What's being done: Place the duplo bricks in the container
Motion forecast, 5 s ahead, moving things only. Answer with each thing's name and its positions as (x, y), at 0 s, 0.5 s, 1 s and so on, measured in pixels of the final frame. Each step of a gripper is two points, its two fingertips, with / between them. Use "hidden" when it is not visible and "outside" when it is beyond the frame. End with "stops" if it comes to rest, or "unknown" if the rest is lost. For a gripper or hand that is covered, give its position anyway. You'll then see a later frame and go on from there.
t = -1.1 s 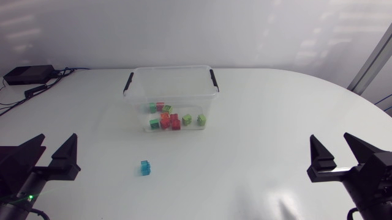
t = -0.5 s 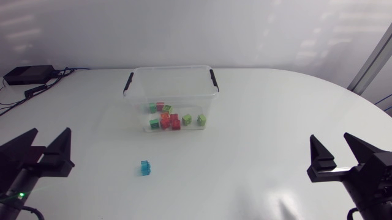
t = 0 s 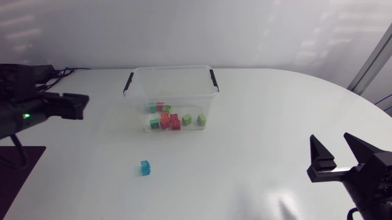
translucent blue duplo brick: (145, 167) (145, 167) (148, 167) (150, 168) (152, 170) (151, 172) (149, 159) (143, 123) (137, 87) (145, 97) (154, 106)
robot's left gripper: (63, 101)/(94, 104) (124, 151)/(133, 171) (144, 173)/(143, 196) (150, 169)/(149, 183) (144, 169)/(143, 178) (145, 130)/(144, 141) (154, 166)/(147, 191) (151, 179)/(148, 190) (140, 91)/(140, 100) (145, 75)/(155, 87) outside/(105, 18)

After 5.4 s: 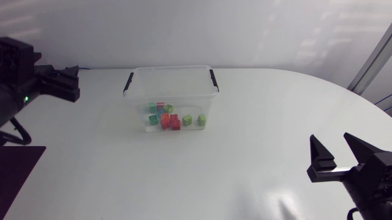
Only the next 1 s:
robot's left gripper: (44, 59)/(83, 73) (35, 107)/(75, 113) (42, 124)/(79, 128)

